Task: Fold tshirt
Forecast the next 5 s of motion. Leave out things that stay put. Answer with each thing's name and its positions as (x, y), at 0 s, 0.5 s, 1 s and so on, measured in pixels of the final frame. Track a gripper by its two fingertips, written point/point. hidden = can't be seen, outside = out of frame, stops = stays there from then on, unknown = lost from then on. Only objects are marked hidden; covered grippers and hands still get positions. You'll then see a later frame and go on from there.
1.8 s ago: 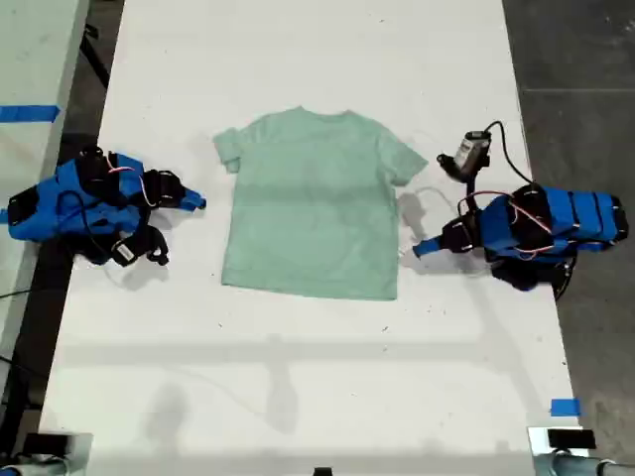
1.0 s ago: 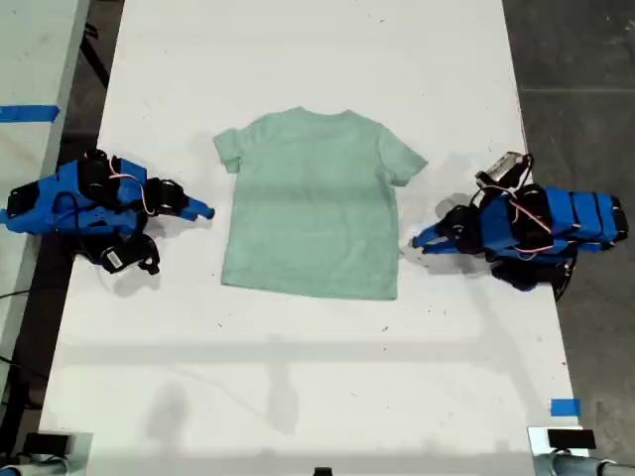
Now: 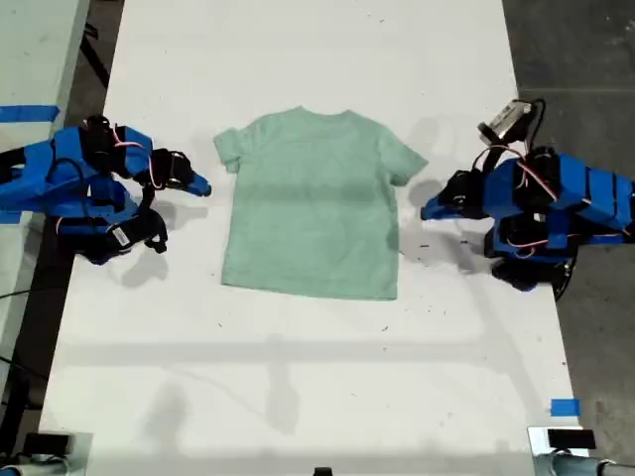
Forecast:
left gripper: (209, 190)/(205, 193) (217, 139)/(213, 141) (220, 128)/(210, 130) (222, 130)/(209, 130) (224, 132)/(209, 132) (224, 134)/(209, 134) (222, 136)/(209, 135) (226, 137)/(209, 136) (241, 136)/(210, 137) (254, 132)/(216, 130) (258, 143)/(224, 138)
right gripper: (422, 213)/(425, 217) (425, 152)/(428, 155) (412, 126)/(438, 134) (402, 136)/(439, 144) (408, 158)/(429, 162) (420, 158)/(427, 160) (372, 157)/(376, 159) (325, 160)/(355, 163) (345, 142)/(384, 146) (363, 154)/(402, 156) (376, 167)/(413, 171)

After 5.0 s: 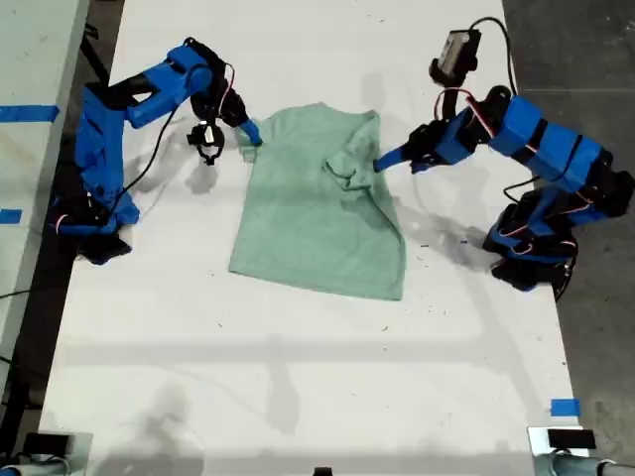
left gripper: (258, 143)/(224, 138) (249, 140)/(233, 139) (260, 135)/(255, 137) (292, 132)/(285, 134) (284, 154)/(264, 149) (265, 184)/(235, 176) (248, 208)/(219, 201) (243, 219)/(215, 212) (242, 221)/(215, 213) stops
right gripper: (376, 167)/(413, 171) (378, 172)/(414, 176) (380, 176)/(416, 180) (384, 179)/(419, 184) (387, 187)/(422, 192) (388, 202)/(424, 206) (381, 227)/(415, 229) (373, 243)/(403, 244) (364, 242)/(383, 244) (354, 242)/(363, 245) (336, 240)/(355, 242)

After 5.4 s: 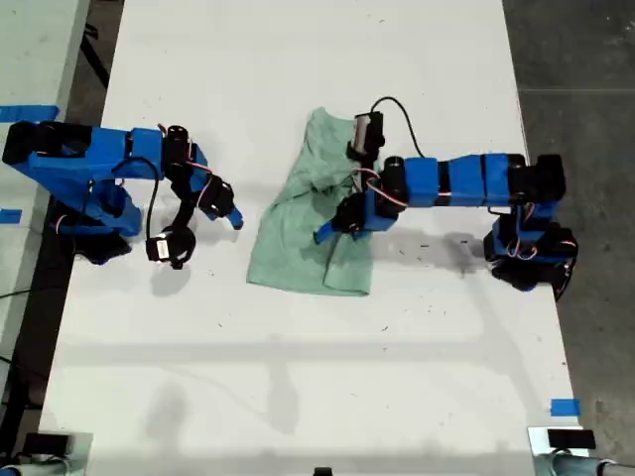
left gripper: (238, 226)/(213, 217) (259, 230)/(233, 222) (267, 233)/(252, 230) (268, 227)/(262, 228) (281, 223)/(273, 224) (312, 239)/(295, 239) (281, 237)/(260, 235) (249, 234)/(224, 231) (237, 237)/(210, 232) (253, 249)/(226, 243) (261, 254)/(241, 249)
right gripper: (316, 238)/(355, 237) (344, 238)/(383, 238) (352, 243)/(391, 243) (354, 245)/(393, 245) (355, 246)/(395, 247) (356, 248)/(395, 249) (360, 249)/(398, 250) (365, 249)/(402, 251) (367, 251)/(404, 253) stops

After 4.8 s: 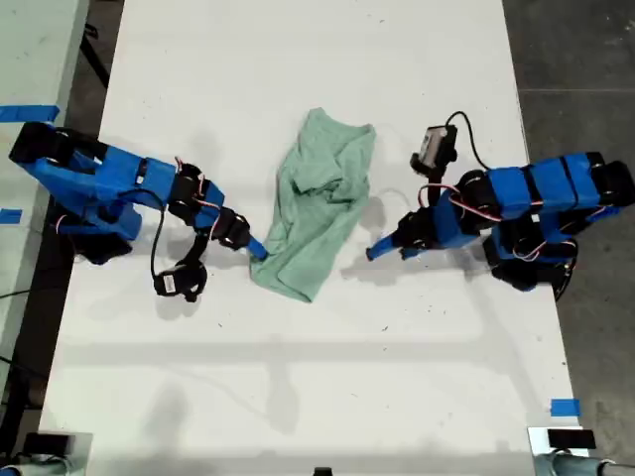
mint green t-shirt: (316, 204) (314, 204) (315, 204) (316, 204) (316, 204) (316, 204) (316, 204) (316, 204) (317, 208) (312, 225) (312, 258)
left gripper: (263, 257)/(235, 249) (257, 250)/(251, 250) (273, 242)/(268, 244) (295, 282)/(275, 272) (250, 257)/(220, 243) (209, 246)/(186, 243) (228, 246)/(198, 239) (280, 249)/(254, 241) (293, 260)/(282, 258) (291, 281)/(285, 282) (294, 311)/(288, 313)
right gripper: (368, 255)/(403, 256) (367, 255)/(401, 256) (365, 256)/(400, 257) (365, 256)/(400, 257) (369, 258)/(403, 259) (375, 256)/(409, 258) (353, 263)/(389, 263) (300, 278)/(328, 274) (300, 283)/(311, 281) (319, 295)/(324, 296) (329, 325)/(334, 327)

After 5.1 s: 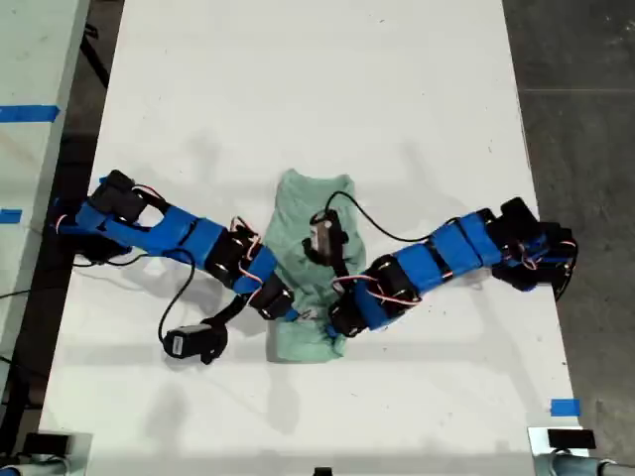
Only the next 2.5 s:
mint green t-shirt: (313, 265) (312, 218) (313, 198) stops
left gripper: (295, 317)/(289, 319) (303, 216)/(298, 218) (292, 164)/(283, 165) (262, 140)/(246, 137) (219, 215)/(213, 217) (200, 218)/(196, 222)
right gripper: (330, 331)/(335, 333) (328, 227)/(333, 229) (340, 188)/(354, 187) (357, 193)/(388, 187) (403, 237)/(424, 240) (412, 248)/(426, 254)

